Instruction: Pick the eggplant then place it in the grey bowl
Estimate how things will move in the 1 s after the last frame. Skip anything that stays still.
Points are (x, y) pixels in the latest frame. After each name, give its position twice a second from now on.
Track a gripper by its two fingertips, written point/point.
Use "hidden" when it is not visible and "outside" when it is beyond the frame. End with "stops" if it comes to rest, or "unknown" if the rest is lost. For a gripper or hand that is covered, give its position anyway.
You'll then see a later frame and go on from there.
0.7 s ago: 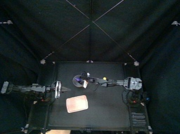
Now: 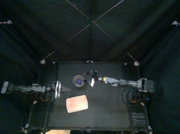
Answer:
right gripper: (83, 74)/(83, 81) (104, 81)/(104, 88) (109, 88)/(110, 95)

